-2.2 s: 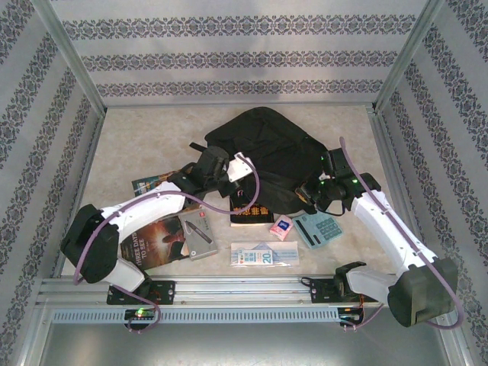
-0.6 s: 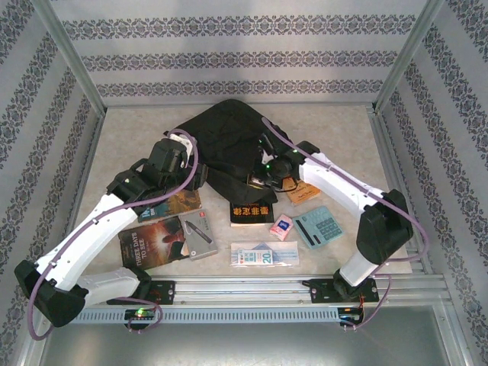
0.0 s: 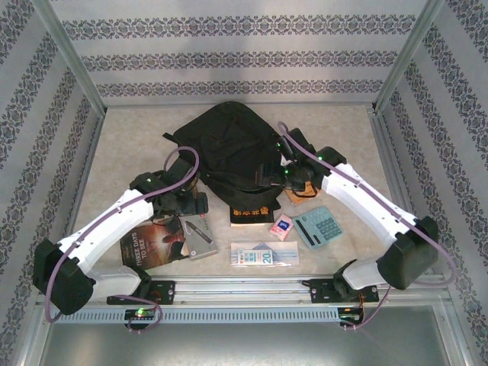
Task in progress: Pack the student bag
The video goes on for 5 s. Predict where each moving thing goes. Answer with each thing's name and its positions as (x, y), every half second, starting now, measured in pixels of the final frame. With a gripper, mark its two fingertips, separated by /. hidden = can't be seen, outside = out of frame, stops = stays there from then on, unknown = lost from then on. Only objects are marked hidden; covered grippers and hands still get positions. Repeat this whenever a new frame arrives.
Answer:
grey notebook with pen picture: (198, 234) (198, 234) (198, 234) (199, 229) (207, 208) (217, 184) (220, 172) (220, 169) (276, 151) (314, 178) (320, 181)
robot's left gripper: (172, 210)/(201, 207) (179, 227)/(206, 220) (184, 230)/(210, 222) (189, 226)/(208, 219) (192, 200)/(210, 187) (201, 180)/(214, 162) (206, 170)/(217, 151) (205, 169)/(217, 148) (210, 145)/(234, 139) (252, 157)/(265, 174) (264, 173)/(272, 190)
robot's right gripper: (262, 180)/(285, 184) (276, 190)/(300, 193) (279, 195)/(302, 199) (278, 197)/(301, 200) (258, 196)/(273, 199) (241, 176)/(254, 177) (224, 171)/(234, 173) (224, 169)/(228, 171) (281, 157)/(285, 159) (315, 183)/(322, 186) (321, 186)/(328, 189)

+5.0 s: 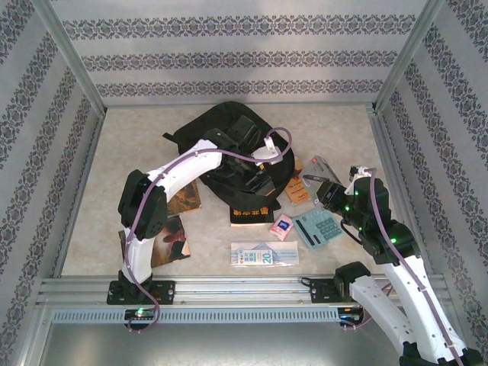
grey notebook with pen picture: (320, 181) (321, 181) (321, 181) (312, 177) (289, 169) (273, 162) (273, 162) (271, 170) (259, 161) (241, 147) (229, 144)
robot's left gripper: (264, 173)/(272, 190) (261, 174)/(268, 189) (263, 181)/(263, 181) (253, 159)/(253, 159) (244, 153)/(245, 153) (241, 141)/(256, 148) (247, 143)/(254, 147) (246, 128)/(247, 128) (244, 115)/(245, 115) (249, 113)/(250, 114) (248, 107)/(249, 108)
robot's right gripper: (321, 186)/(328, 189) (323, 185)/(330, 189) (323, 186)/(329, 189) (316, 181)/(321, 184) (289, 169)/(293, 174) (280, 162)/(283, 167) (281, 163)/(283, 169) (284, 168)/(287, 174) (262, 161)/(266, 167) (248, 143)/(251, 150) (230, 130)/(238, 145)

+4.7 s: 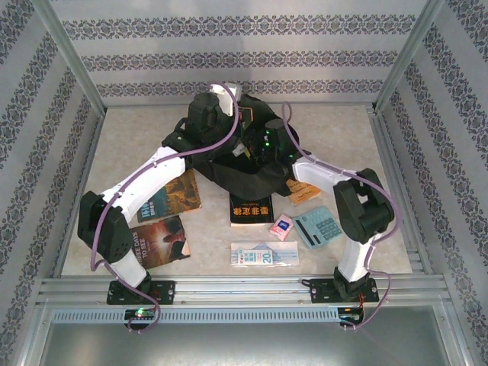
black backpack: (234, 148) (232, 152) (234, 157) (236, 158) (235, 157) (235, 160) stops
light blue calculator: (317, 227) (317, 227) (317, 227) (317, 227) (317, 227) (317, 231) (322, 236) (329, 232) (329, 226) stops
robot's left gripper: (250, 111)/(251, 111) (238, 108)/(239, 108) (238, 119)/(239, 119) (238, 123)/(239, 123) (234, 117)/(235, 118) (235, 124)/(236, 124) (234, 126)/(235, 126) (233, 127)/(234, 127) (232, 128)/(233, 128) (230, 128)/(231, 128) (225, 127)/(226, 127)
robot's right gripper: (239, 138)/(244, 148) (233, 133)/(244, 147) (262, 154)/(276, 158) (290, 189)/(305, 193) (289, 216)/(306, 219) (294, 232)/(309, 239) (289, 240)/(302, 245) (301, 225)/(315, 232) (307, 199)/(325, 207) (315, 198)/(332, 207) (309, 207)/(323, 212)

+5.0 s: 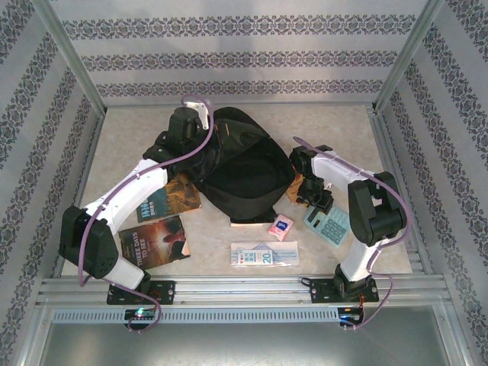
light blue calculator: (329, 224) (329, 224) (331, 224) (328, 198) (308, 156) (269, 153) (244, 153) (227, 154) (218, 159) (216, 162) (215, 165)
robot's left gripper: (225, 127)/(226, 127) (223, 129)/(224, 129) (223, 129)/(224, 129) (223, 127)/(224, 127) (225, 117)/(226, 117) (229, 114)/(230, 113) (234, 112)/(235, 112) (236, 112)/(237, 112) (235, 113)/(236, 113) (230, 114)/(231, 114) (229, 121)/(230, 121)
robot's right gripper: (309, 207)/(323, 212) (311, 212)/(321, 216) (315, 212)/(321, 214) (325, 193)/(326, 194) (307, 157)/(308, 158) (270, 153)/(270, 154) (249, 153)/(249, 154) (230, 150)/(230, 151) (229, 154)/(237, 163) (251, 178)/(263, 181) (285, 205)/(302, 206)

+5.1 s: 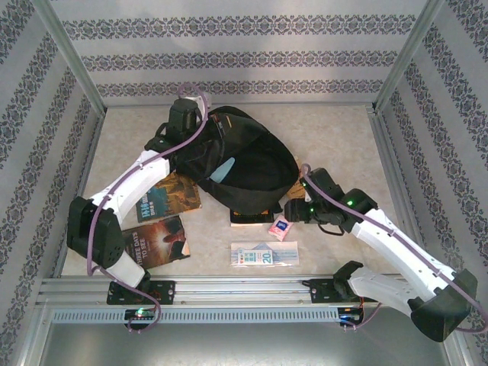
black backpack: (232, 159) (231, 159) (230, 160) (230, 161) (230, 161) (230, 161) (228, 159) (226, 153) (226, 144) (228, 151) (230, 156)
light blue calculator: (214, 165) (214, 166) (213, 167) (213, 168) (213, 168) (213, 168) (212, 165) (211, 157) (209, 149) hidden hidden
pink tissue pack: (281, 227) (281, 227) (281, 228) (281, 228) (287, 222) (293, 215) (269, 173) (246, 152) (237, 140) (239, 143) (240, 146)
robot's left gripper: (228, 122)/(229, 121) (225, 125)/(226, 125) (224, 127)/(225, 126) (224, 127)/(225, 127) (224, 128)/(225, 128) (224, 127)/(225, 127) (225, 122)/(226, 122) (226, 111)/(227, 111) (228, 105)/(229, 105) (228, 109)/(229, 108) (228, 116)/(229, 116)
robot's right gripper: (289, 212)/(307, 212) (282, 229)/(304, 228) (274, 220)/(299, 229) (275, 220)/(296, 233) (278, 221)/(291, 230) (291, 207)/(303, 215) (267, 164)/(280, 169) (243, 141)/(256, 149) (234, 125)/(251, 135) (264, 136)/(285, 141) (287, 208)/(304, 208)

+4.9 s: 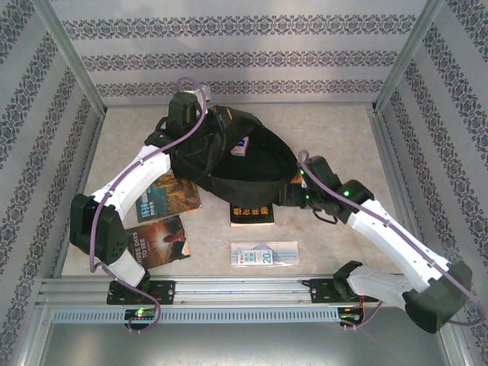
ruler set in clear pouch: (265, 254) (265, 254) (265, 252) (268, 242) (273, 238) (273, 238) (272, 237) (282, 248) (282, 248) (282, 248) (271, 245)
robot's left gripper: (228, 114)/(229, 114) (228, 119)/(229, 118) (228, 123)/(228, 123) (227, 125)/(228, 124) (226, 127)/(226, 126) (225, 126)/(226, 126) (226, 127)/(227, 126) stops
robot's right gripper: (285, 195)/(304, 196) (279, 239)/(284, 239) (268, 251)/(269, 251) (271, 239)/(273, 239) (273, 227)/(284, 226) (291, 235)/(303, 240) (291, 233)/(301, 240) (295, 198)/(305, 205) (290, 228)/(301, 236) (287, 231)/(296, 239) (272, 223)/(277, 228)

